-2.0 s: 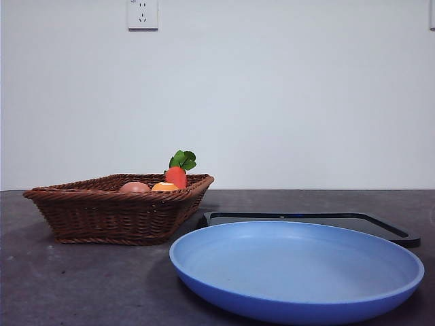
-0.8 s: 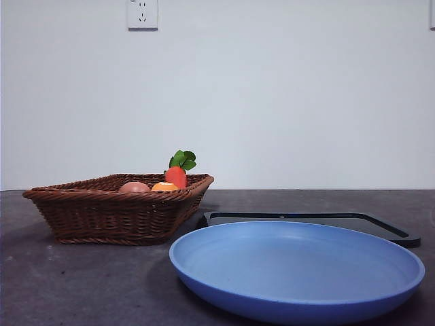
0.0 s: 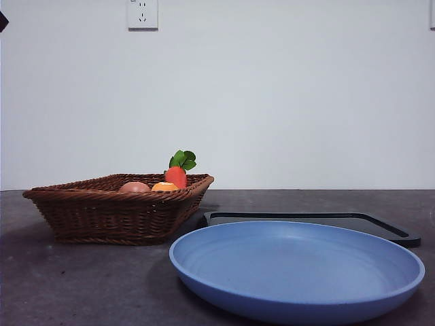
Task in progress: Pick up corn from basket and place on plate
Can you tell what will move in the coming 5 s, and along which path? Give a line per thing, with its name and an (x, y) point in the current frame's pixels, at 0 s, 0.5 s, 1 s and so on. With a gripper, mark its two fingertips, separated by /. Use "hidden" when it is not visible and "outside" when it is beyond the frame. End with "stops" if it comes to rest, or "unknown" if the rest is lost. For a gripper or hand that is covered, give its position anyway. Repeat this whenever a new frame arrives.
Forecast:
blue plate: (297, 272) (297, 272) (297, 272) (298, 271) (299, 271) (306, 253) (345, 158) (359, 119) (360, 115) (363, 122) (324, 180)
orange corn cob: (156, 198) (156, 198) (156, 198) (156, 198) (156, 198) (156, 198) (156, 198) (156, 198) (154, 199) (155, 182) (187, 116)
left black gripper: outside outside outside outside outside (26, 66)/(65, 16) (98, 123)/(140, 95) (135, 187)/(178, 171) (139, 200)/(172, 194) (138, 183)/(173, 181) (167, 121)/(207, 109)
right black gripper: outside (420, 64)/(434, 91) (380, 173)/(414, 196) (365, 234)/(389, 247) (371, 249)/(382, 256) (379, 226)/(388, 232) outside outside outside outside (389, 187)/(397, 193)

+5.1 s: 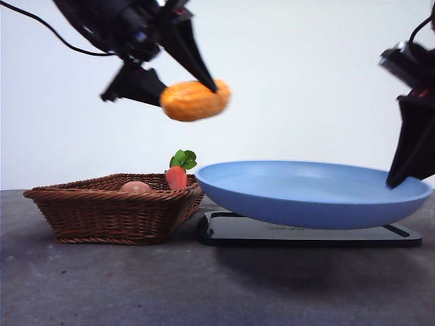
blue plate: (314, 194) (308, 199) (310, 203) (305, 186) (297, 195) (296, 216) stops
orange corn cob: (195, 101) (253, 166) (269, 179) (319, 172) (307, 185) (307, 208) stops
left black gripper: (174, 106)/(216, 91) (237, 171)/(278, 163) (247, 170)/(286, 150) (231, 74)/(264, 50) (218, 5)/(248, 0) outside outside outside outside outside outside
right black gripper: (389, 187)/(397, 193) (385, 194)/(392, 199) (387, 196)/(393, 200) (378, 174)/(385, 178) (357, 186)/(362, 189) (356, 190)/(369, 196) (364, 128)/(392, 144) (379, 62)/(408, 85) outside outside outside

